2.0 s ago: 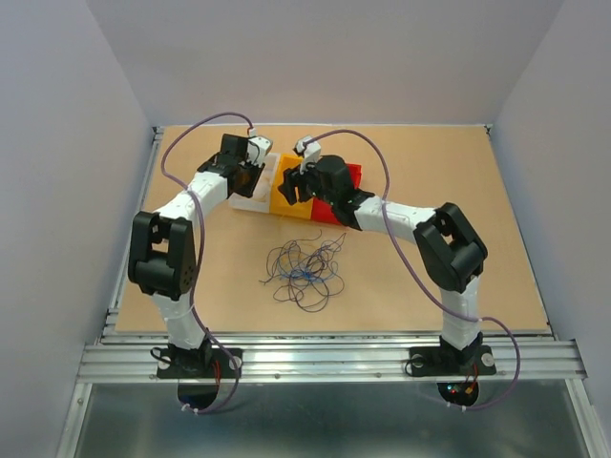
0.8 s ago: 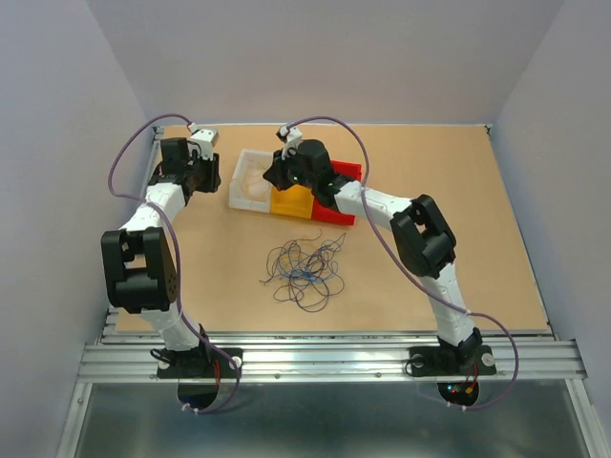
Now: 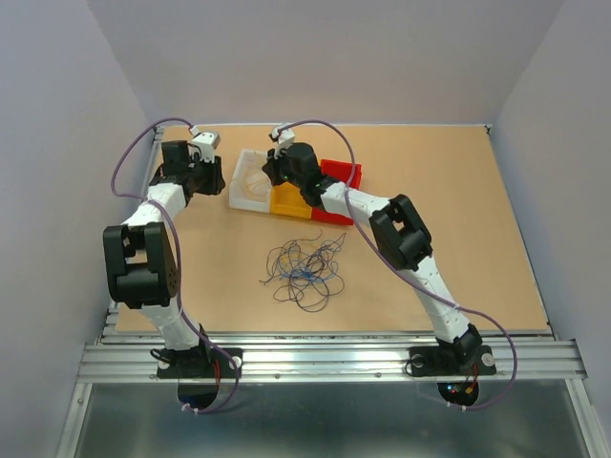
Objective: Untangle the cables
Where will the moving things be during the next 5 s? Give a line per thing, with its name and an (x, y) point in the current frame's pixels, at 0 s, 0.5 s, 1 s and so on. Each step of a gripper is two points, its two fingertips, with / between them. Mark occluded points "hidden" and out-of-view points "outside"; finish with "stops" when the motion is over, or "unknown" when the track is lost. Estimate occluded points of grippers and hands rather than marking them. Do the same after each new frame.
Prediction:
robot's left gripper: (217, 183)/(225, 184) (222, 195)/(229, 196) (227, 196)/(235, 198) (230, 201)/(238, 202) (235, 205)/(235, 205) (227, 190)/(227, 190) (256, 172)/(256, 172) (255, 175)/(255, 175) (251, 181)/(261, 184) (239, 166)/(265, 180) (250, 177)/(272, 194)
robot's right gripper: (262, 169)/(262, 169) (259, 171)/(259, 171) (257, 173)/(257, 173) (258, 173)/(258, 173) (258, 173)/(258, 173) (260, 176)/(262, 175) (267, 175)/(272, 174) (277, 174)/(284, 171) (294, 184)/(306, 180) (306, 262)/(314, 248) (303, 278)/(305, 269)

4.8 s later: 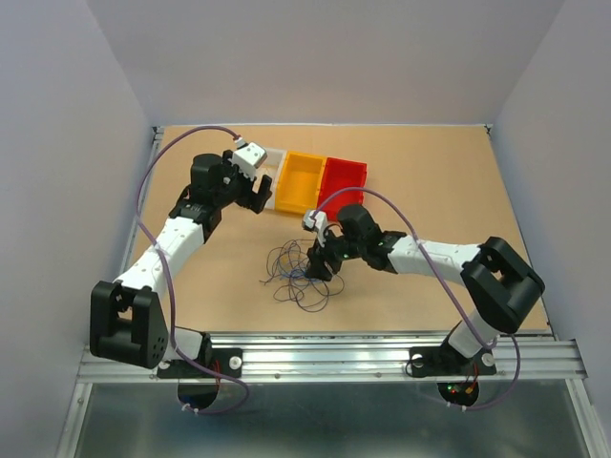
tangle of thin cables: (305, 272) (305, 265) (316, 259) (305, 253) (306, 254) (308, 252) (297, 241) (266, 222) (277, 229) (278, 235) (279, 236)
thin blue cable: (305, 274) (300, 255) (302, 218) (296, 211) (299, 215) (304, 213) (344, 214) (462, 217) (382, 179) (340, 177) (346, 159)
thin dark purple cable: (305, 272) (305, 265) (314, 259) (301, 253) (302, 253) (304, 248) (288, 229) (242, 196) (263, 206) (266, 219) (267, 220)
thin dark purple cable: (305, 272) (305, 265) (316, 259) (305, 253) (306, 254) (308, 252) (296, 239) (259, 212) (271, 220) (273, 229) (274, 229)
robot's left gripper: (248, 176)/(271, 193) (263, 185)/(282, 205) (287, 200)/(294, 227) (259, 191)/(270, 222) (286, 212)/(289, 245) (303, 230)/(303, 231) (276, 199)/(276, 199) (226, 172)/(226, 172) (247, 185)/(247, 185) (251, 186)/(251, 186) (253, 186)/(253, 186)
robot's right gripper: (303, 276)/(308, 261) (301, 263)/(301, 263) (315, 190)/(315, 190) (300, 197)/(300, 197) (304, 204)/(304, 204) (301, 199)/(301, 199) (345, 188)/(345, 188) (480, 199)/(480, 199) (376, 171)/(376, 171) (337, 149)/(337, 149) (359, 128)/(359, 128)

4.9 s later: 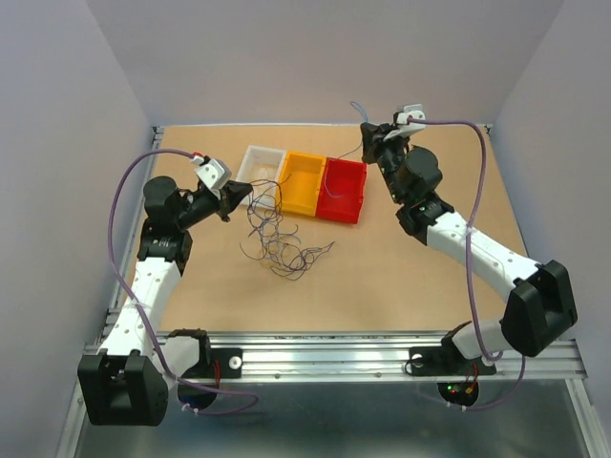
tangle of thin cables: (279, 236) (279, 236) (279, 237) (281, 238) (283, 239) (283, 241) (284, 241) (293, 239) (302, 239) stops
thin blue cable: (347, 154) (343, 175) (341, 189) (342, 190) (343, 192) (343, 192) (343, 192) (343, 192) (343, 192) hidden (343, 192)
thin dark purple cable: (267, 219) (268, 220) (269, 222) (271, 224) (273, 227) (274, 228) (275, 227) (286, 224) (298, 223) (299, 229) (293, 218)
thin dark purple cable: (274, 229) (274, 230) (275, 231) (277, 232) (279, 234) (279, 235) (280, 235) (291, 229) (302, 227) (302, 231) (305, 225)
robot's left gripper: (252, 186)/(252, 186) (253, 187)/(253, 187) (254, 188)/(254, 188) (256, 189)/(256, 189) (262, 196)/(262, 196) (264, 198)/(264, 198) (266, 201)/(266, 201) (255, 187)/(268, 203) (264, 196)/(280, 227) (284, 202)/(297, 233) (291, 205)/(291, 205)
robot's right gripper: (360, 124)/(360, 124) (347, 150)/(347, 150) (342, 180)/(342, 180) (336, 180)/(352, 178) (306, 205)/(316, 191) (289, 224)/(293, 209) (280, 209)/(280, 208) (300, 196)/(300, 196) (317, 191)/(317, 191) (305, 198)/(305, 198) (312, 193)/(312, 193)

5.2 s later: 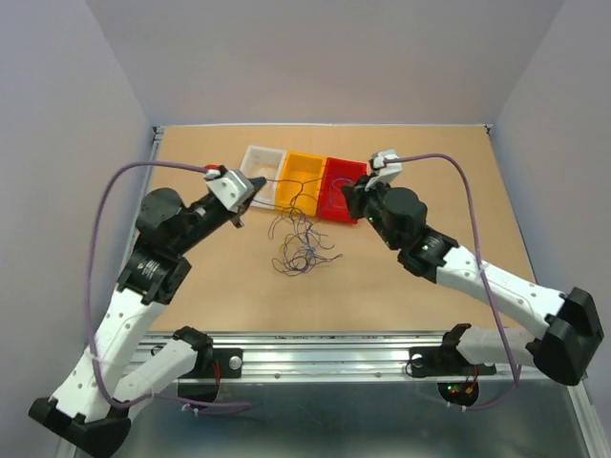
tangle of thin cables: (302, 242) (301, 256) (331, 274) stops
thin dark purple cable: (288, 210) (210, 200) hidden (246, 195) (260, 187) (284, 176) (303, 166) (304, 168) (310, 164) (323, 160) (334, 164)
thin dark purple cable: (306, 219) (365, 218) (376, 245) (350, 256) (338, 262) (337, 266) stops
robot's left gripper: (265, 179)/(265, 179) (124, 158)/(124, 158) (163, 155)/(163, 155) (212, 137)/(212, 137) (263, 102)/(263, 102) (293, 101)/(293, 101) (306, 121)/(306, 121) (307, 135)/(307, 135) (308, 140)/(308, 140) (315, 145)/(315, 145) (322, 148)/(322, 148)
robot's right gripper: (344, 183)/(344, 183) (450, 195)/(450, 195) (418, 201)/(418, 201) (357, 215)/(357, 215) (325, 251)/(328, 245) (306, 230)/(324, 201) (284, 198)/(307, 173) (293, 171)/(320, 155) (304, 163)/(304, 163) (326, 149)/(326, 149) (339, 147)/(339, 147)

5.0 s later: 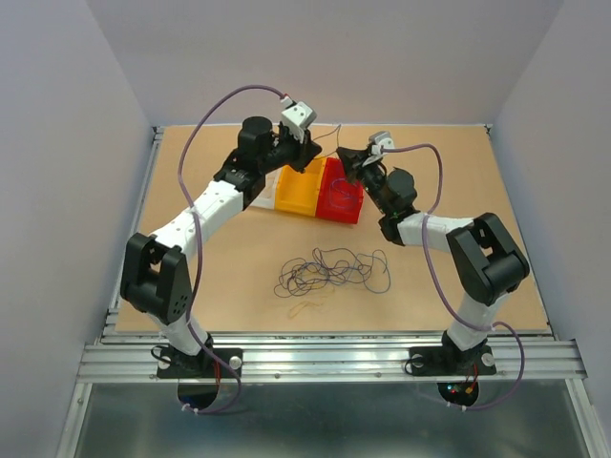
thin dark purple cable: (334, 164) (345, 176) (336, 169) (342, 194) (344, 194) (344, 193) (344, 191) (345, 188) (346, 196) (349, 192) (349, 192)
robot's left gripper: (322, 148)/(322, 148) (315, 157)/(331, 170) (301, 137)/(320, 152) (298, 142)/(317, 156) (297, 142)/(316, 155) (296, 142)/(316, 155) (296, 142)/(316, 155) (296, 142)/(316, 156) (297, 145)/(316, 159) (314, 196)/(327, 218) (337, 242)/(339, 266)
robot's right gripper: (339, 147)/(339, 147) (346, 175)/(346, 175) (338, 171)/(338, 171) (340, 183)/(340, 183) (338, 179)/(349, 178) (339, 163)/(358, 162) (346, 152)/(365, 152) (351, 154)/(351, 154) (345, 186)/(345, 186) (343, 191)/(362, 188) (361, 191)/(383, 189)

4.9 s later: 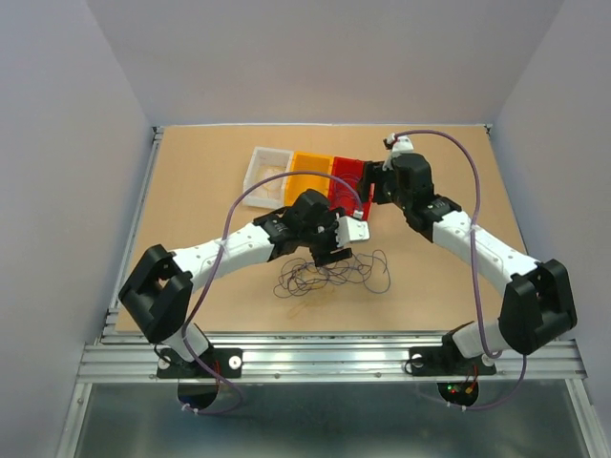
tangle of thin cables: (329, 273) (329, 273) (328, 273) (320, 272) (306, 268) (302, 263) stops
thin dark purple cable: (336, 268) (336, 268) (336, 264) (332, 235) (306, 168) (295, 109) (313, 106) (335, 148) (324, 141) (316, 135) hidden
robot's left gripper: (337, 234)/(340, 258) (335, 262)/(334, 279) (340, 255)/(340, 255) (361, 190)/(361, 190) (322, 67)/(322, 67) outside (289, 35)/(289, 35) (330, 82)/(330, 82) (306, 90)/(306, 90) (295, 96)/(295, 96) (301, 124)/(301, 124)
robot's right gripper: (357, 185)/(379, 182) (370, 192)/(393, 190) (364, 209)/(384, 203) (333, 244)/(338, 223) (319, 247)/(319, 234) (323, 252)/(325, 227) (319, 221)/(332, 197) (305, 185)/(322, 165) (304, 173)/(317, 164) (318, 162)/(321, 161) (321, 162)/(321, 162)

